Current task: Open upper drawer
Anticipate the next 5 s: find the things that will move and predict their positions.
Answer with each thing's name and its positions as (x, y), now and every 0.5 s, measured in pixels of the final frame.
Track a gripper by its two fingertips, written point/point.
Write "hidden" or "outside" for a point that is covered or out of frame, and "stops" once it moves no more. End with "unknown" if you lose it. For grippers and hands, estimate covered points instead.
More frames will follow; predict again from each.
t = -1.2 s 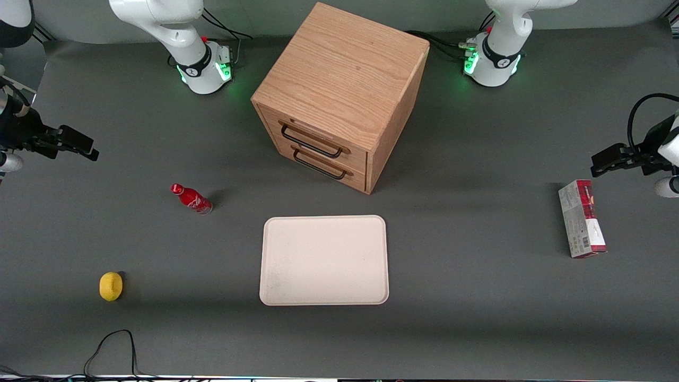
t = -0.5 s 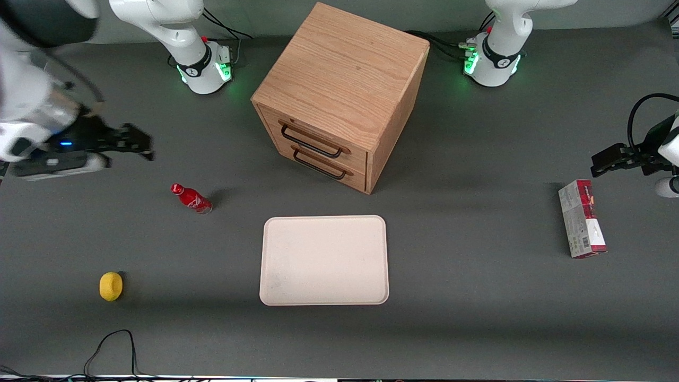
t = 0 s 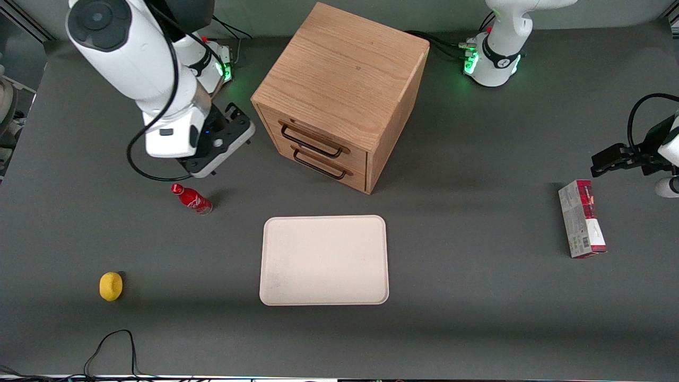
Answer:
wooden upper drawer with black handle: (333, 107) (333, 107) (333, 107) (333, 107) (333, 107) (331, 110) (323, 124) (310, 147) (301, 164) (294, 175) (294, 175)
gripper: (213, 171)/(245, 143) (255, 164)/(278, 132) (279, 163)/(299, 133) (289, 166)/(308, 137) (292, 171)/(311, 143) (292, 174)/(311, 146) (284, 192)/(303, 165) (269, 221)/(291, 194) (250, 238)/(273, 213) (238, 240)/(262, 215) (170, 215)/(203, 193)

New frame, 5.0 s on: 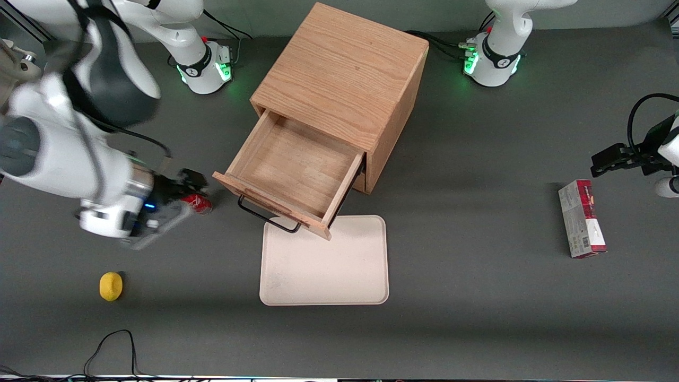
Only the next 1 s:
gripper: (175, 218)/(208, 195) (101, 152)/(138, 150) (65, 121)/(98, 127)

